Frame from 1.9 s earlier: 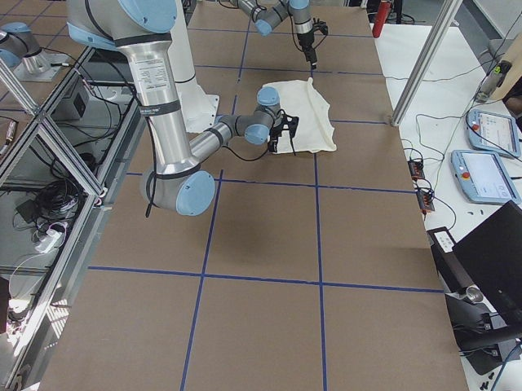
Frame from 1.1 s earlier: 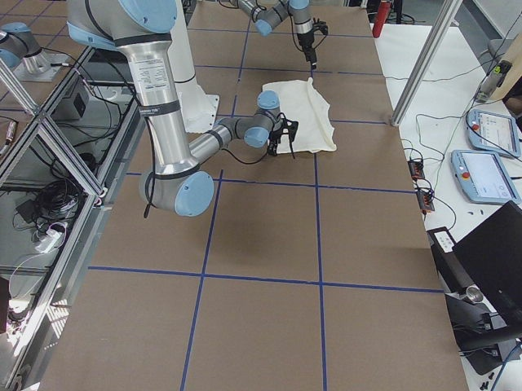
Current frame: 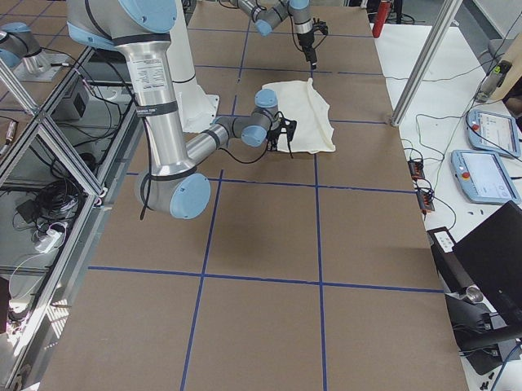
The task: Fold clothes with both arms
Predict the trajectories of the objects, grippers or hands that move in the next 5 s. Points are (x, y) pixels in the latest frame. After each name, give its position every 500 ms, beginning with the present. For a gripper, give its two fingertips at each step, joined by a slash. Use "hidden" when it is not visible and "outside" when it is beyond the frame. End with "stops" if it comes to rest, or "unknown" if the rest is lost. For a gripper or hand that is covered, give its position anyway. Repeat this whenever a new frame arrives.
cream cloth garment: (299, 117) (277, 130) (261, 138) (256, 140) (256, 140) (256, 140) (256, 140) (256, 140) (259, 138) (268, 132) (276, 126)
robot's left gripper: (308, 62)/(314, 69) (308, 62)/(313, 70) (308, 63)/(313, 70) (298, 70)/(304, 77) (264, 87)/(271, 93) (249, 96)/(256, 102) (250, 97)/(256, 103) (253, 98)/(257, 102) (255, 100)/(256, 102) (266, 96)/(266, 97) (294, 89)/(294, 90)
robot's right gripper: (264, 150)/(264, 151) (230, 157)/(230, 158) (206, 155)/(205, 155) (217, 141)/(213, 153) (237, 123)/(232, 140) (240, 119)/(235, 136) stops

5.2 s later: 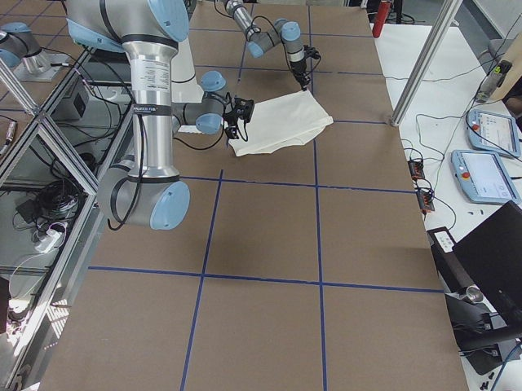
cream cloth garment: (279, 124) (286, 121) (293, 118) (299, 116) stops
robot's left gripper: (304, 90)/(304, 91) (323, 94)/(324, 95) (337, 97)/(337, 97) (342, 91)/(346, 94) (334, 77)/(339, 84) (317, 62)/(321, 69) (312, 62)/(316, 69) stops
robot's right gripper: (243, 120)/(238, 138) (243, 121)/(238, 138) (244, 121)/(238, 138) (244, 121)/(239, 138) (250, 125)/(246, 141) (256, 119)/(254, 132) (256, 123)/(256, 134) (252, 127)/(253, 137) (250, 129)/(250, 139) (253, 132)/(253, 142) (257, 141)/(258, 151)

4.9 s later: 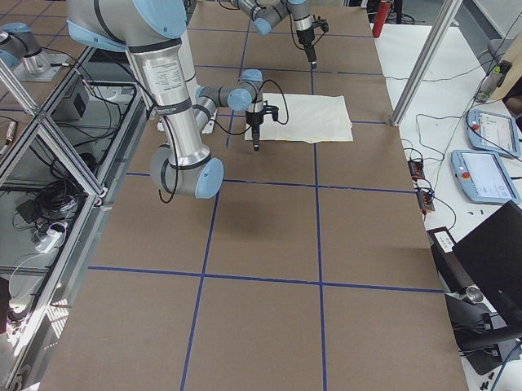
robot's left gripper: (311, 62)/(314, 69) (310, 62)/(313, 69) (286, 75)/(292, 80) (258, 87)/(267, 93) (252, 89)/(260, 96) (252, 91)/(259, 97) (250, 94)/(255, 98) stops
robot's right gripper: (256, 140)/(256, 150) (263, 132)/(263, 143) (265, 112)/(265, 126) (266, 106)/(265, 120) (267, 104)/(266, 119) (268, 104)/(267, 119) (268, 104)/(267, 119) (269, 104)/(268, 119) (269, 104)/(268, 119) (268, 105)/(266, 120) (260, 110)/(253, 123)

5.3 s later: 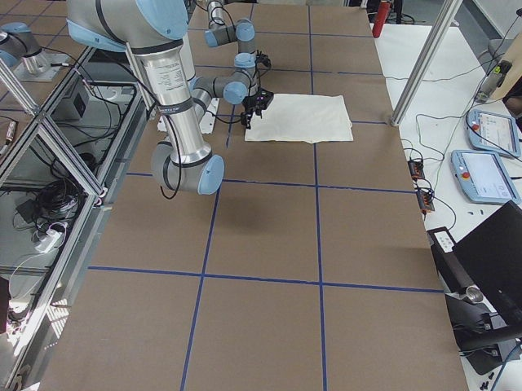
cream cloth garment: (299, 118) (299, 118) (299, 118) (299, 118) (299, 118) (299, 118) (296, 117) (292, 116) (279, 113) (282, 113) (288, 113)
robot's left gripper: (252, 96)/(252, 96) (252, 96)/(252, 96) (252, 96)/(252, 96) (252, 96)/(252, 96) (252, 96)/(253, 96) (253, 96)/(253, 96) (252, 94)/(252, 94) (242, 89)/(242, 90) (228, 81)/(228, 81) (239, 79)/(239, 79) (269, 72)/(269, 72)
robot's right gripper: (257, 116)/(249, 129) (253, 122)/(245, 134) (251, 124)/(243, 136) (250, 127)/(245, 134) (250, 128)/(246, 134) (250, 130)/(249, 131) (250, 126)/(249, 127) (240, 118)/(239, 118) (231, 112)/(231, 113) (248, 109)/(248, 110) (274, 108)/(274, 109)

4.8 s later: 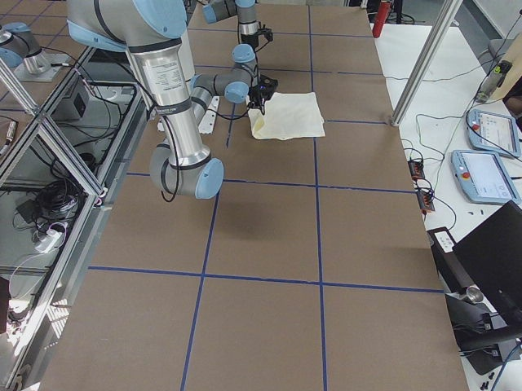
cream cloth garment: (285, 113) (291, 113) (295, 114) stops
robot's left gripper: (256, 75)/(256, 75) (280, 73)/(281, 73) (298, 77)/(298, 78) (309, 81)/(310, 82) (317, 82)/(321, 85) (314, 75)/(317, 81) (303, 82)/(305, 85) (302, 88)/(303, 91) (296, 93)/(296, 95) (286, 95)/(285, 96) (281, 94)/(280, 95)
robot's right gripper: (262, 108)/(262, 109) (287, 110)/(287, 110) (305, 111)/(304, 111) (314, 117)/(314, 117) (323, 113)/(317, 123) (325, 109)/(317, 123) (324, 109)/(316, 125) (324, 108)/(316, 123) (323, 109)/(316, 124) (325, 109)/(317, 124) (328, 108)/(320, 124)

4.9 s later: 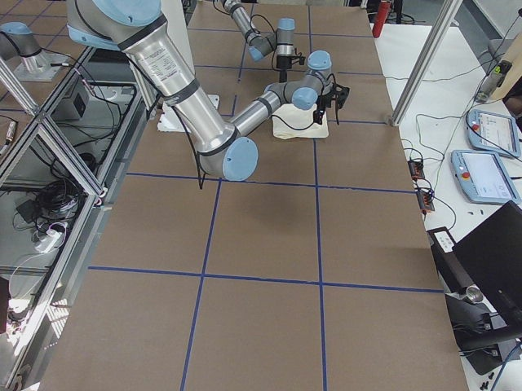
robot's left gripper: (282, 94)/(281, 95) (270, 94)/(268, 94) (260, 98)/(257, 98) (254, 90)/(252, 90) (264, 75)/(262, 75) (288, 50)/(285, 52) (310, 18)/(306, 25) outside outside outside/(293, 1) outside/(291, 1)
robot's right gripper: (328, 108)/(320, 124) (329, 108)/(321, 124) (329, 109)/(321, 125) (329, 112)/(321, 128) (327, 120)/(321, 137) (322, 142)/(321, 159) (312, 177)/(316, 197) (289, 223)/(296, 248) (275, 242)/(279, 269) (277, 242)/(280, 270) (280, 244)/(280, 272)

